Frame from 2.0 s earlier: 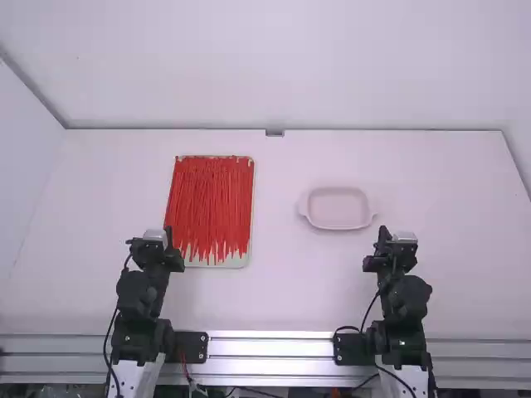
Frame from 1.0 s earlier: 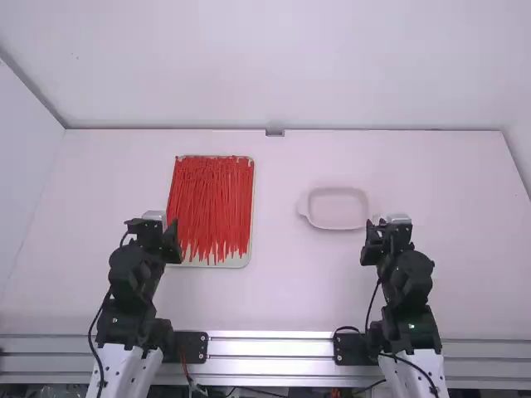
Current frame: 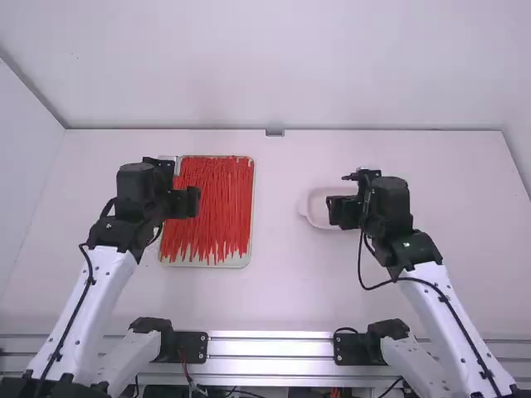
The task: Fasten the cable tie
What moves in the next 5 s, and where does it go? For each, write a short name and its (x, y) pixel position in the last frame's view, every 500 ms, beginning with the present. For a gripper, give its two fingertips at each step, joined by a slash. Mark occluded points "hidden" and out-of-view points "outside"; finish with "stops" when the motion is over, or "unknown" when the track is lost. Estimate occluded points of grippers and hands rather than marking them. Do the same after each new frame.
robot's left gripper: (169, 189)/(200, 191) (177, 194)/(211, 196) (183, 190)/(215, 191) (183, 167)/(216, 167) (175, 167)/(205, 165) (186, 168)/(203, 168) (190, 174)/(202, 174) stops
robot's right gripper: (328, 196)/(358, 193) (315, 211)/(349, 206) (307, 211)/(341, 205) (301, 198)/(333, 191) (288, 207)/(318, 198) (288, 212)/(317, 202) (288, 213)/(318, 203) (288, 213)/(318, 204) (288, 215)/(318, 206) (288, 213)/(317, 203) (287, 210)/(316, 200)

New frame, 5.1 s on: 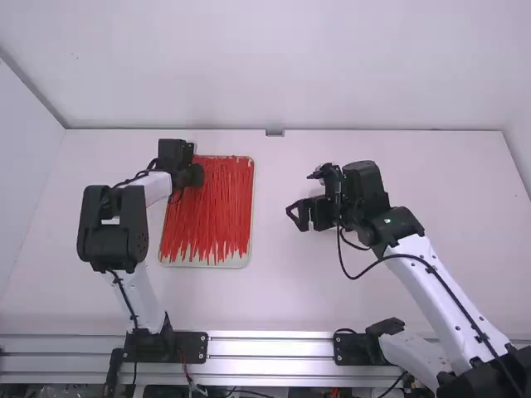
red cable tie: (185, 207) (185, 207) (185, 207) (185, 207) (185, 207) (185, 207) (185, 207) (187, 207) (187, 203) (187, 168) (189, 179)
robot's left gripper: (190, 173)/(203, 173) (194, 178)/(203, 178) (193, 166)/(199, 166) (196, 175)/(200, 175) (198, 176)/(203, 176) (197, 178)/(203, 178) (198, 179)/(201, 179) (199, 179)/(200, 179) (198, 170)/(199, 169) (187, 117)/(188, 117) (185, 131)/(186, 131)
robot's right gripper: (287, 210)/(316, 200) (284, 212)/(313, 202) (283, 213)/(313, 202) (284, 213)/(313, 202) (284, 213)/(314, 202) (284, 213)/(314, 203) (284, 213)/(314, 203) (284, 213)/(314, 202) (283, 207)/(313, 196) (279, 191)/(309, 177) (282, 178)/(311, 166)

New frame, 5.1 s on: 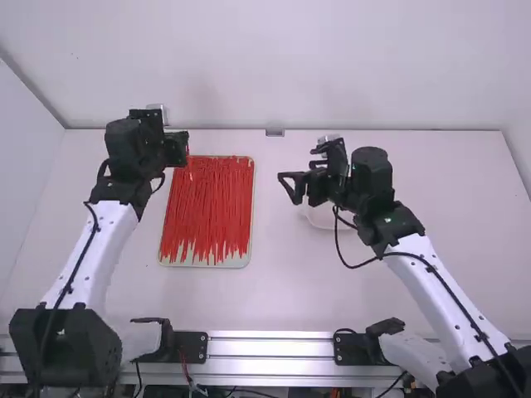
red cable tie: (190, 182) (235, 181) (259, 181) (264, 182) (273, 177) (283, 173) (292, 169) (291, 172) (285, 173) stops
robot's left gripper: (186, 134)/(187, 134) (237, 133)/(238, 133) (260, 131)/(261, 131) (266, 131)/(266, 131) (268, 132)/(270, 133) (231, 116)/(255, 130) (245, 104)/(248, 131) (282, 121)/(274, 151) (287, 128)/(283, 145) (290, 133)/(289, 137) (293, 136)/(293, 136)
robot's right gripper: (278, 176)/(307, 163) (258, 175)/(283, 161) (252, 177)/(274, 162) (253, 175)/(267, 166) (262, 170)/(262, 170) (281, 160)/(281, 160) (285, 157)/(285, 157) (283, 162)/(283, 162) (276, 165)/(276, 165) stops

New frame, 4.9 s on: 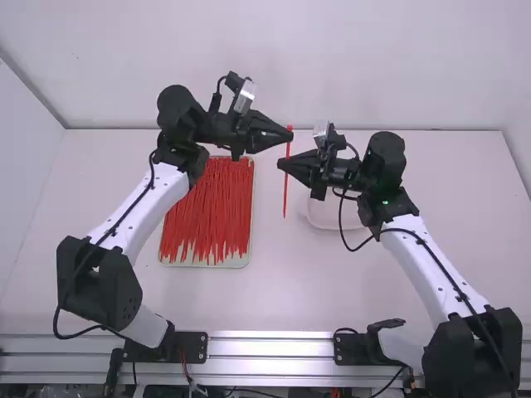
red cable tie: (287, 172) (285, 171) (277, 153) (269, 135) (271, 132) (275, 129) (279, 126) (298, 113) (335, 90) (349, 88) (333, 99)
robot's left gripper: (293, 136)/(293, 136) (290, 134)/(290, 134) (288, 117)/(288, 117) (261, 83)/(261, 83) (269, 82)/(269, 82) (270, 82)/(270, 82) (270, 82)/(270, 82) (259, 72)/(265, 91) (247, 69)/(260, 88) (244, 69)/(259, 85) (240, 70)/(258, 83)
robot's right gripper: (278, 163)/(278, 163) (276, 172)/(280, 158) (275, 185)/(283, 158) (269, 196)/(276, 167) (270, 191)/(275, 170) (274, 182)/(276, 174) (274, 178)/(274, 178) (292, 161)/(292, 161) (320, 136)/(320, 136) (344, 132)/(344, 132) (331, 145)/(331, 145)

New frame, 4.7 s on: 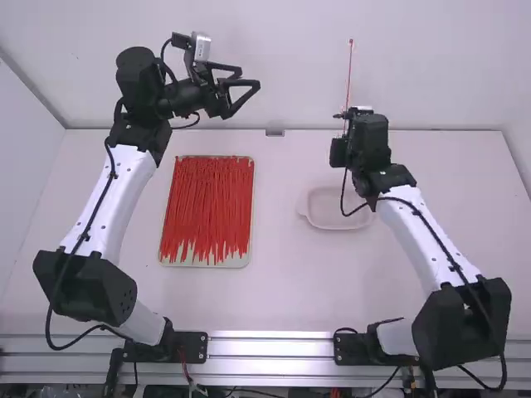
red cable tie: (348, 97) (323, 101) (316, 104) (312, 107) (308, 109) (303, 111) (271, 103) (262, 115) (264, 128) (269, 137) (276, 134)
robot's left gripper: (242, 70)/(259, 84) (245, 71)/(264, 83) (277, 72)/(298, 86) (278, 61)/(292, 66) (287, 64)/(296, 68) (291, 67)/(291, 67) (259, 56)/(259, 56) (254, 74)/(254, 74) (257, 93)/(257, 93) (268, 104)/(268, 104) (275, 101)/(275, 101)
robot's right gripper: (342, 138)/(342, 138) (329, 147)/(329, 147) (328, 151)/(328, 151) (327, 152)/(327, 152) (319, 155)/(319, 155) (316, 155)/(318, 155) (268, 174)/(308, 158) (284, 169)/(327, 143) (288, 156)/(313, 121) (282, 152)/(286, 116) (270, 154)/(270, 133)

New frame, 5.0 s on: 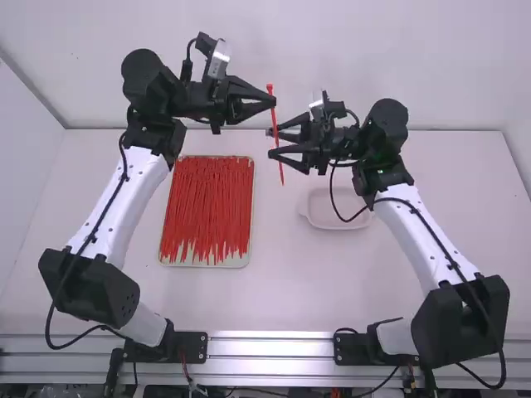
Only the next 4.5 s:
red cable tie: (276, 134) (279, 143) (276, 135) (275, 128) (276, 126) (276, 124) (273, 124) (270, 124) (259, 115) (255, 110)
robot's left gripper: (275, 101)/(275, 101) (276, 102)/(276, 102) (275, 76)/(275, 99) (275, 75)/(275, 87) (275, 75)/(275, 85) (279, 79)/(279, 86) (280, 82)/(280, 86) (280, 86)/(280, 86) (256, 75)/(256, 75) (257, 52)/(257, 52)
robot's right gripper: (270, 154)/(270, 133) (274, 141)/(274, 141) (274, 136)/(274, 136) (270, 128)/(270, 128) (273, 124)/(273, 124) (273, 124)/(273, 124) (271, 125)/(271, 125) (271, 126)/(271, 126) (277, 141)/(284, 106) (276, 153)/(281, 109)

